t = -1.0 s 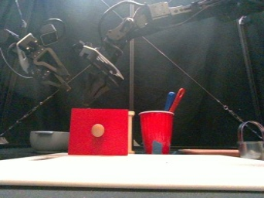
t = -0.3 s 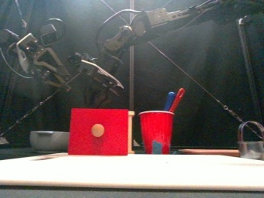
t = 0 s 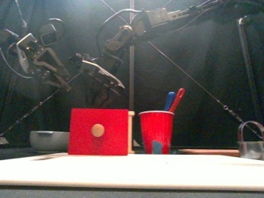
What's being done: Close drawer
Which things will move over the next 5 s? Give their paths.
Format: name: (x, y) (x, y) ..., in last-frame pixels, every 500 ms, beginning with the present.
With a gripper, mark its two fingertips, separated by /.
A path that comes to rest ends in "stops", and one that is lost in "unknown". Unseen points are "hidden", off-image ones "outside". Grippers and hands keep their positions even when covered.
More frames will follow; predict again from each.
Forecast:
left gripper: (69, 78)/(69, 89) (70, 78)/(70, 89) (74, 69)/(75, 81) (74, 65)/(76, 78) (78, 58)/(80, 72) (93, 63)/(90, 72) (105, 93)/(99, 91) (105, 106)/(101, 105) (105, 109)/(101, 108) stops
right gripper: (89, 115)/(94, 117) (94, 87)/(97, 88) (124, 73)/(126, 74) (146, 62)/(149, 64) (154, 55)/(157, 57) (147, 66)/(150, 68) (137, 87)/(141, 90) (120, 108)/(125, 111) (99, 123)/(103, 125) (87, 133)/(91, 135) (91, 137)/(95, 138)

